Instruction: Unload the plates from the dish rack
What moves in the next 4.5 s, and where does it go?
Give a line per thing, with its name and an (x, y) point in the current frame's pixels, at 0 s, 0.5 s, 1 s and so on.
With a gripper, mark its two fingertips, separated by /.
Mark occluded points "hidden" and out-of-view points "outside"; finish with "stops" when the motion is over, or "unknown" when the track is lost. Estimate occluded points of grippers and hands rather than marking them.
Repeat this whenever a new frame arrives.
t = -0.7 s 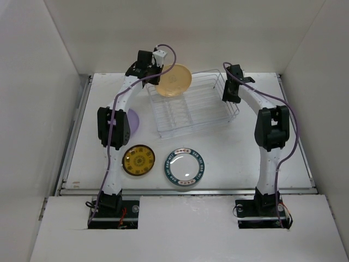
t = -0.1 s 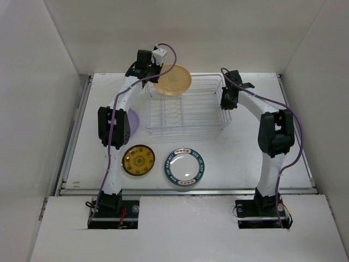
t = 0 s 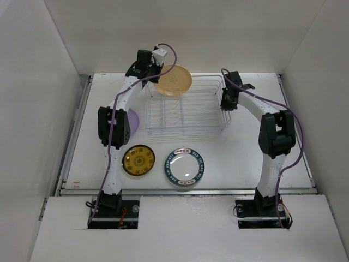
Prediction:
light orange plate: (173, 80) (175, 79) (181, 75) (145, 71) (118, 100) (119, 121) stops
robot's left gripper: (157, 76)/(160, 77) (160, 74)/(168, 77) (163, 69)/(164, 69) (136, 66)/(138, 66) (92, 114)/(94, 114) (101, 128)/(102, 127) (94, 130)/(108, 125) (78, 118)/(98, 113) (18, 109)/(47, 100) (18, 120)/(48, 110)
robot's right gripper: (224, 110)/(225, 110) (222, 112)/(223, 112) (221, 112)/(222, 112) (221, 112)/(222, 112) (221, 112)/(222, 112) (222, 110)/(223, 110) (222, 110)/(223, 110) (222, 95)/(239, 97) (254, 84)/(275, 92) (272, 93)/(294, 105)

